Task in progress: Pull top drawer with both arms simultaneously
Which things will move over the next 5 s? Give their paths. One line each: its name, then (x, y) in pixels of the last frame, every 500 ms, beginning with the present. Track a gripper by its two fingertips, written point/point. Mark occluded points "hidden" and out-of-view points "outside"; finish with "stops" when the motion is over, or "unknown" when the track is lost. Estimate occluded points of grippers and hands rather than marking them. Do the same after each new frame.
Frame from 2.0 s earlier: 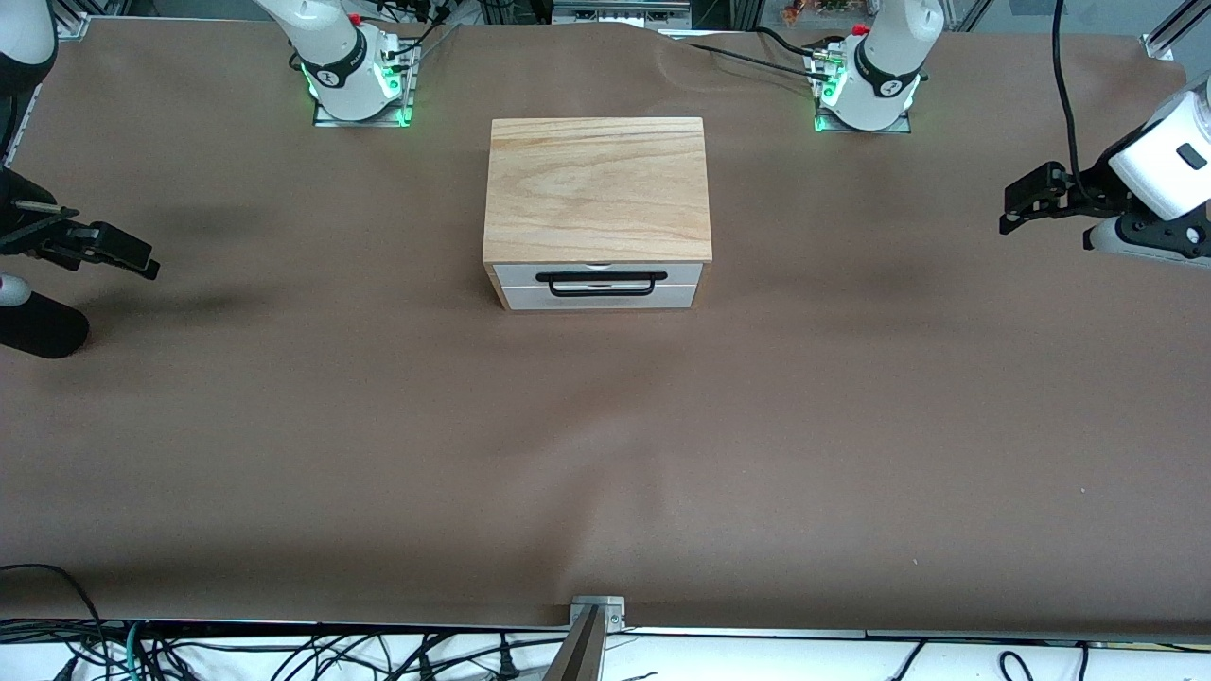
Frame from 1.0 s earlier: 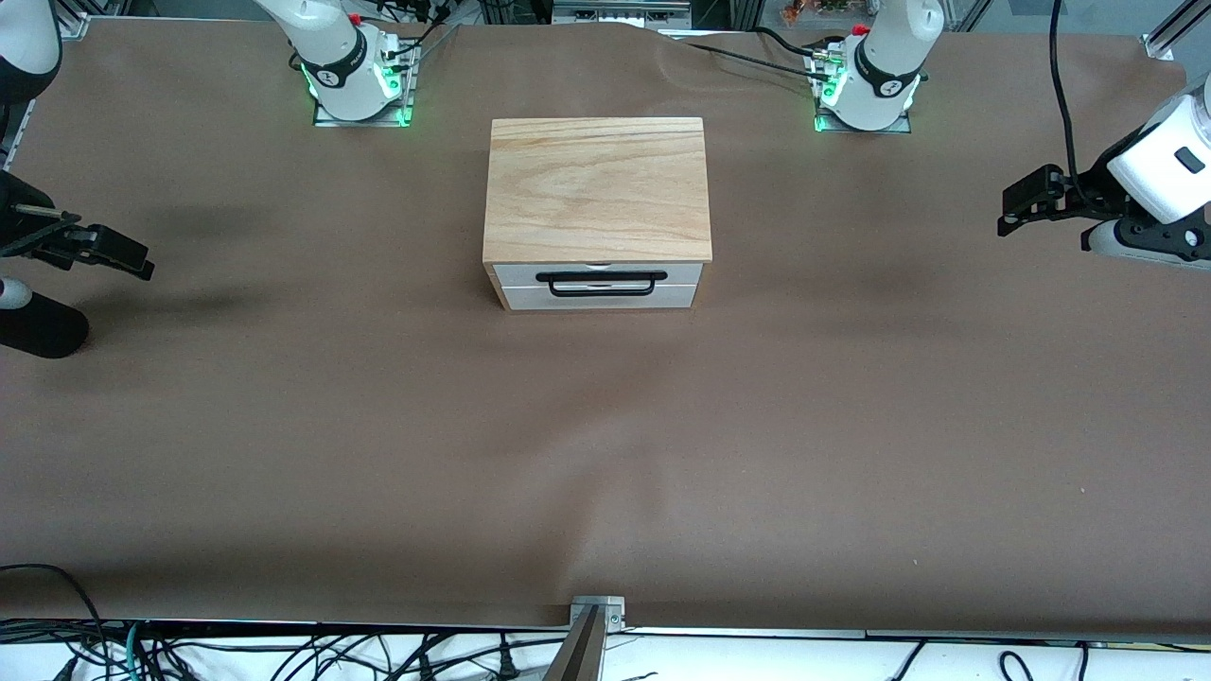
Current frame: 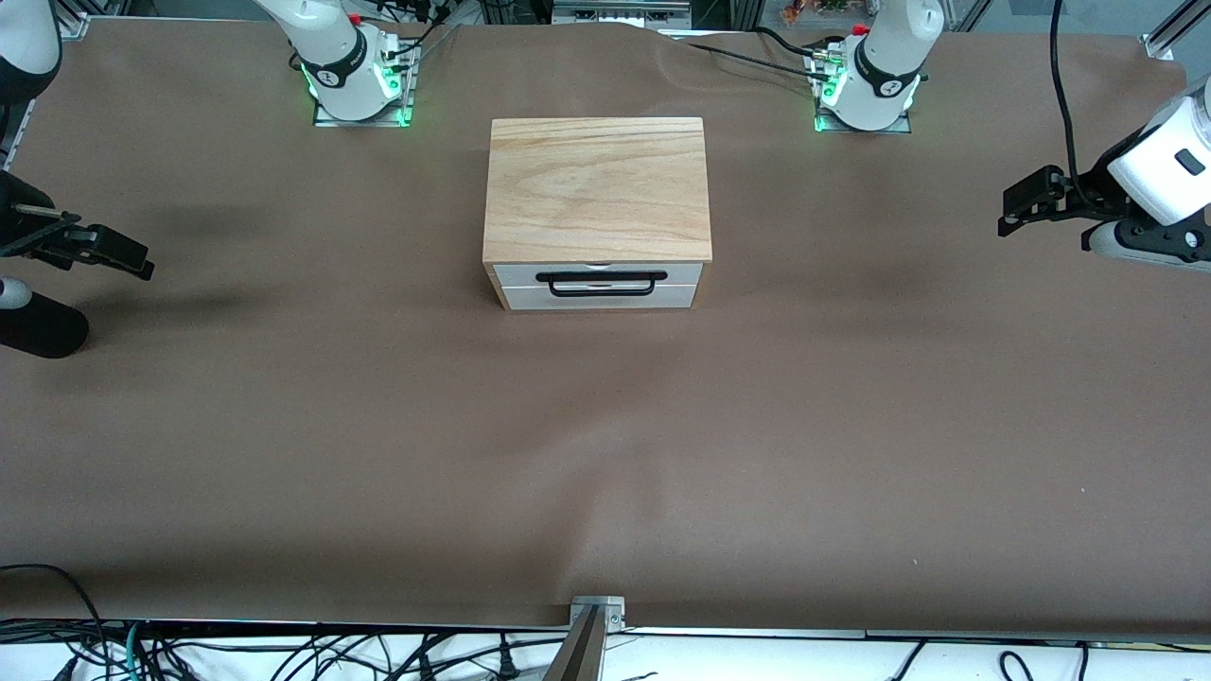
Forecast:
robot's left gripper: (1002, 228)/(1078, 241) (1002, 228)/(1078, 241) (1002, 228)/(1078, 241) (1002, 229)/(1078, 241) (993, 266)/(1063, 275) (962, 281)/(1024, 288) (873, 312)/(928, 317) (800, 312)/(840, 314) (736, 311)/(759, 318) (683, 297)/(696, 316) (645, 285)/(652, 306)
robot's right gripper: (74, 263)/(147, 273) (74, 263)/(147, 273) (86, 265)/(157, 274) (209, 291)/(259, 293) (332, 333)/(352, 326) (429, 340)/(430, 323) (506, 323)/(506, 300) (540, 317)/(539, 290) (565, 313)/(564, 285) stops

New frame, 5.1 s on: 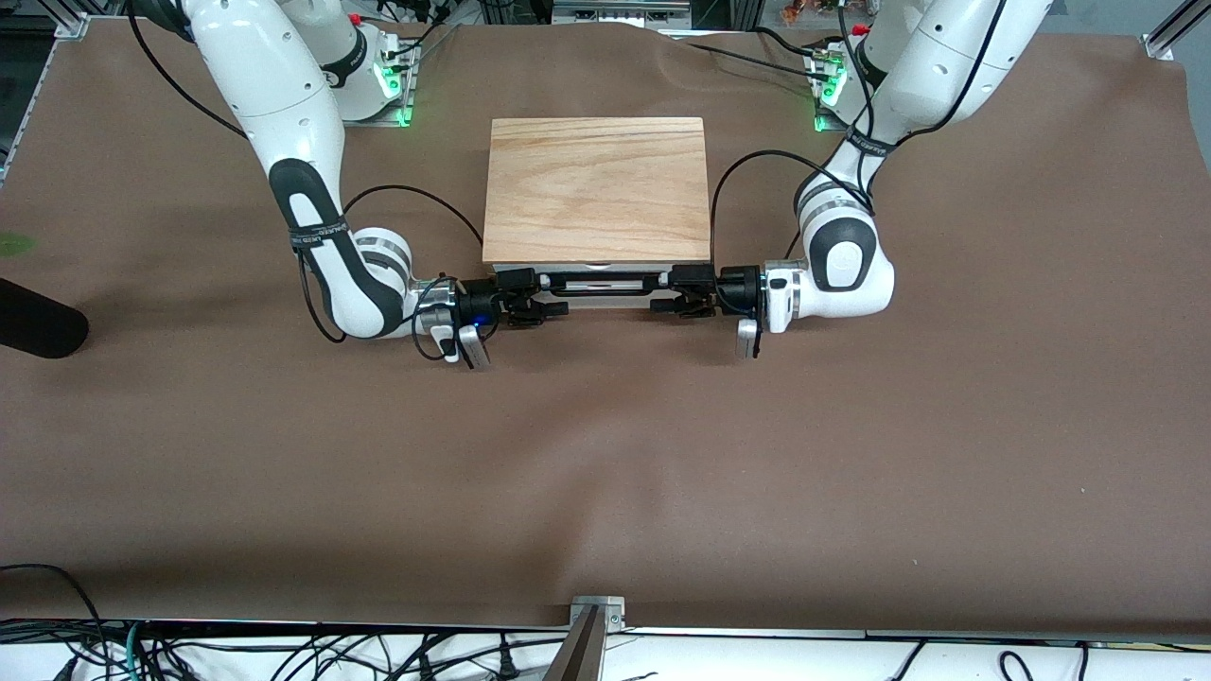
wooden drawer with white front and black handle: (598, 212) (598, 212) (598, 212) (598, 212) (598, 212) (598, 212) (598, 215) (598, 219) (598, 232) (598, 249) (598, 263)
robot's left gripper: (644, 284)/(650, 305) (632, 274)/(638, 295) (632, 273)/(634, 291) (630, 277)/(631, 287) (630, 281)/(630, 285) (630, 282)/(630, 284) (631, 284)/(631, 286) (631, 292)/(632, 294) (632, 306)/(632, 307) (632, 325)/(632, 327) (632, 339)/(632, 341)
robot's right gripper: (570, 305)/(568, 281) (571, 304)/(569, 281) (576, 298)/(574, 283) (577, 295)/(576, 282) (578, 289)/(578, 284) (578, 289)/(578, 284) (579, 292)/(578, 287) (579, 300)/(579, 296) (579, 314)/(579, 310) (579, 334)/(579, 330) (579, 347)/(578, 344)

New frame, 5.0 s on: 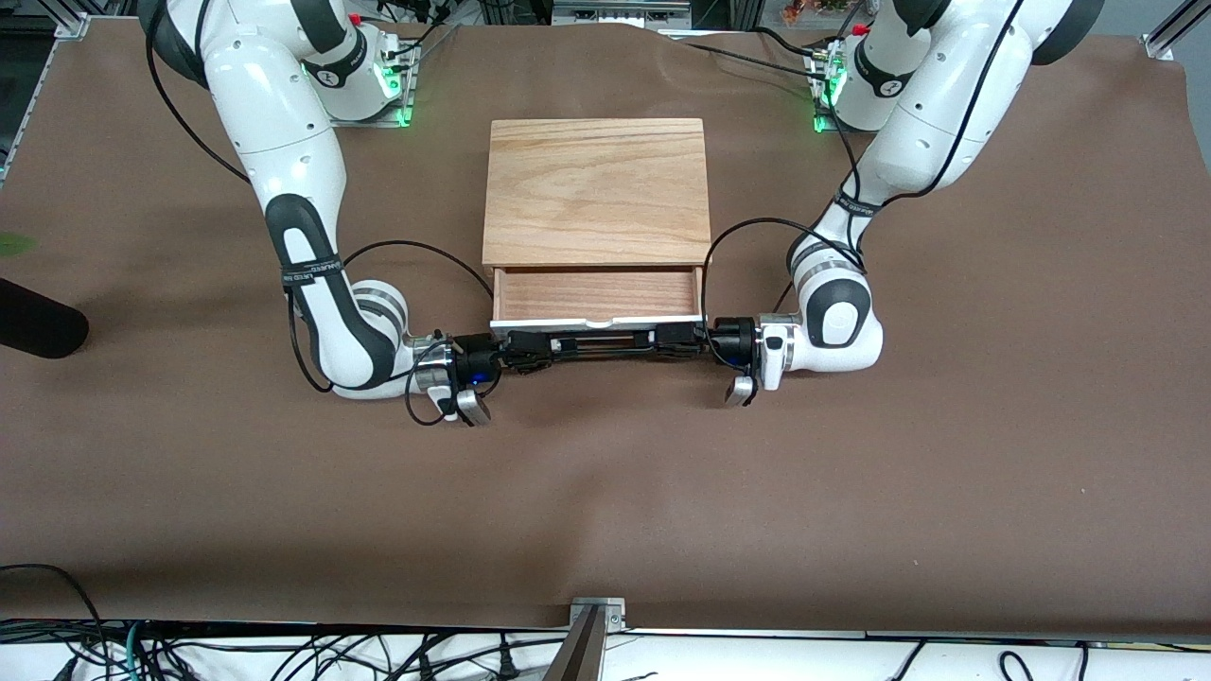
robot's left gripper: (632, 339)/(632, 341) (633, 349)/(633, 350) (634, 358)/(634, 359) (634, 358)/(635, 359) (655, 355)/(659, 360) (735, 340)/(756, 351) (834, 295)/(881, 316) (949, 251)/(1017, 273) (988, 227)/(1060, 240) (993, 218)/(1065, 228) (992, 218)/(1065, 227)
robot's right gripper: (579, 348)/(578, 344) (579, 358)/(579, 354) (571, 380)/(571, 376) (535, 412)/(534, 402) (521, 416)/(521, 403) (432, 425)/(447, 410) (333, 402)/(368, 388) (229, 366)/(284, 360) (166, 339)/(231, 341) (33, 304)/(116, 310) (5, 259)/(85, 267)

